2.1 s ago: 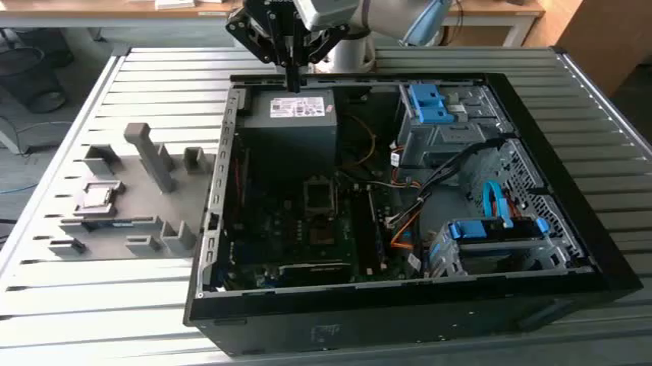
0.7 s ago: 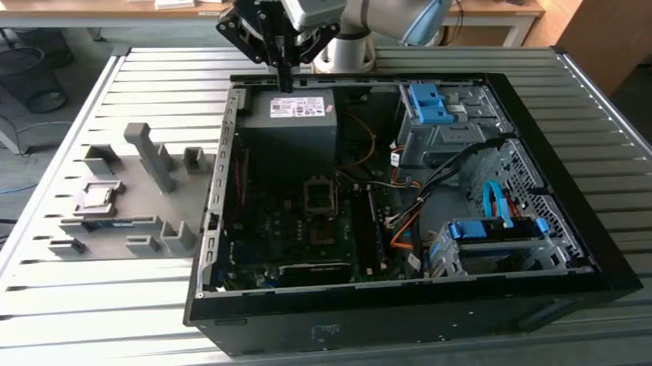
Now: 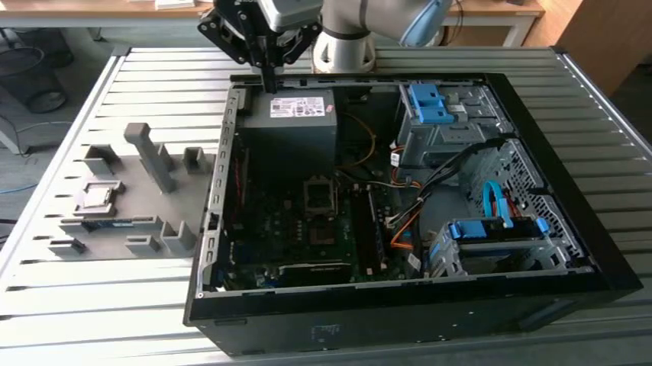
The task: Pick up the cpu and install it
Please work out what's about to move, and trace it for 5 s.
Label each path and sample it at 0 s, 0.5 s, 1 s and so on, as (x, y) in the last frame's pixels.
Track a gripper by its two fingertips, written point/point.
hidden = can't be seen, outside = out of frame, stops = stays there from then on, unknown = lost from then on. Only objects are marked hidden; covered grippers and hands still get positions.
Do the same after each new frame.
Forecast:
gripper: (271, 90)/(271, 90) (262, 91)/(262, 91) (255, 91)/(255, 91) (248, 91)/(248, 91) (242, 92)/(242, 92) (235, 92)/(235, 92) (231, 93)/(231, 93) (228, 93)/(228, 93) (224, 93)/(224, 93) (221, 93)/(221, 93) (215, 93)/(215, 93)

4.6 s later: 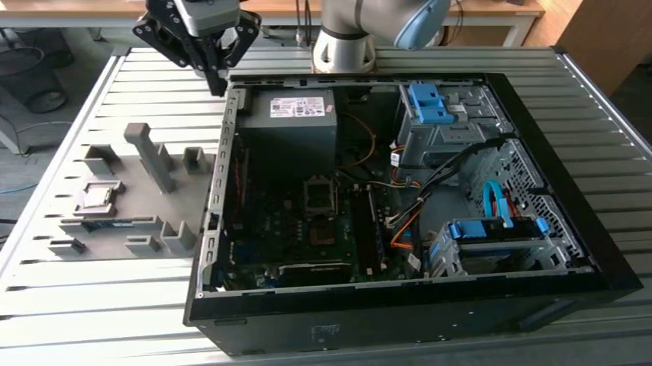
gripper: (220, 93)/(220, 93) (214, 94)/(214, 94) (206, 94)/(206, 94) (198, 95)/(198, 95) (187, 95)/(187, 95) (179, 96)/(179, 96) (169, 96)/(169, 96) (164, 97)/(164, 97) (159, 98)/(159, 98) (155, 98)/(154, 98) (150, 99)/(150, 99)

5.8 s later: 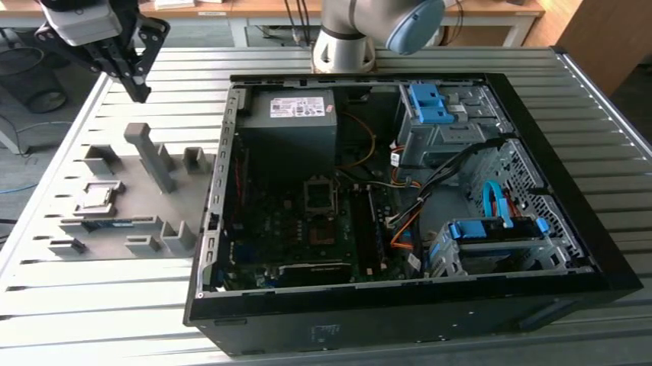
gripper: (143, 100)/(142, 100) (139, 100)/(139, 100) (135, 100)/(135, 100) (129, 101)/(129, 101) (122, 101)/(122, 101) (115, 102)/(115, 102) (109, 103)/(108, 103) (102, 103)/(102, 103) (95, 104)/(95, 104) (88, 104)/(88, 104) (82, 104)/(81, 104)

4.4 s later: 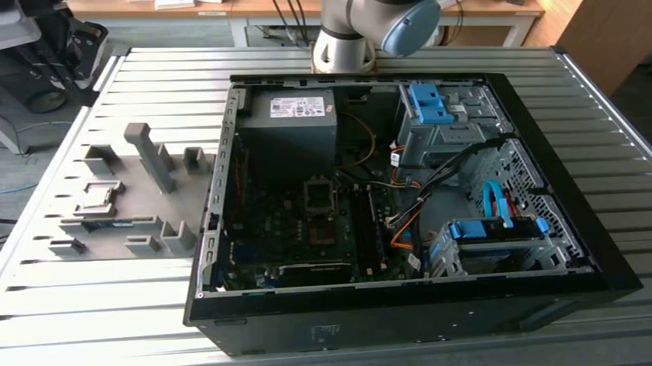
gripper: (90, 104)/(90, 104) (83, 104)/(83, 104) (76, 105)/(76, 105) (68, 105)/(68, 105) (60, 106)/(60, 106) (51, 107)/(51, 107) (47, 110)/(47, 110) (52, 115)/(51, 115) (56, 120)/(56, 120) (59, 124)/(59, 124) (61, 127)/(61, 127)

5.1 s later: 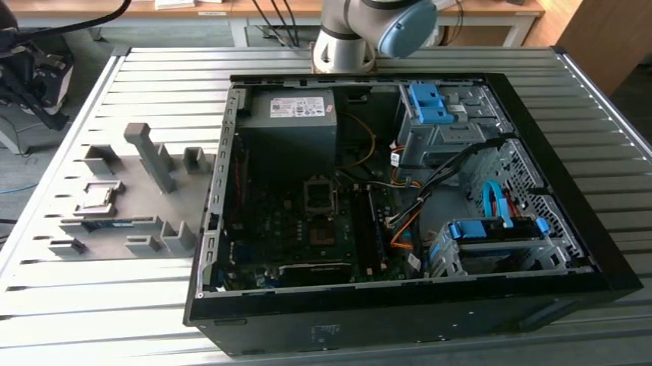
gripper: (62, 128)/(62, 128) (64, 131)/(64, 131) (66, 133)/(66, 133) (68, 135)/(68, 135) (70, 137)/(69, 137) (71, 139)/(70, 139) (72, 140)/(72, 140) (73, 141)/(73, 141) (74, 143)/(74, 143) (76, 145)/(76, 145) (78, 148)/(78, 148)

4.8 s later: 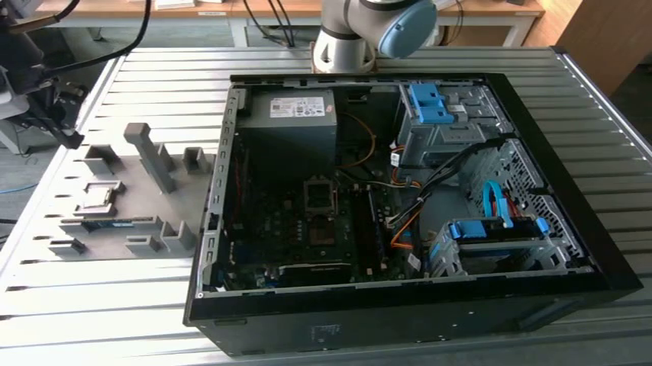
gripper: (78, 147)/(77, 147) (79, 149)/(79, 149) (81, 151)/(80, 151) (82, 152)/(82, 152) (83, 154)/(83, 154) (85, 155)/(84, 155) (86, 157)/(86, 157) (87, 159)/(87, 159) (89, 161)/(89, 161) stops

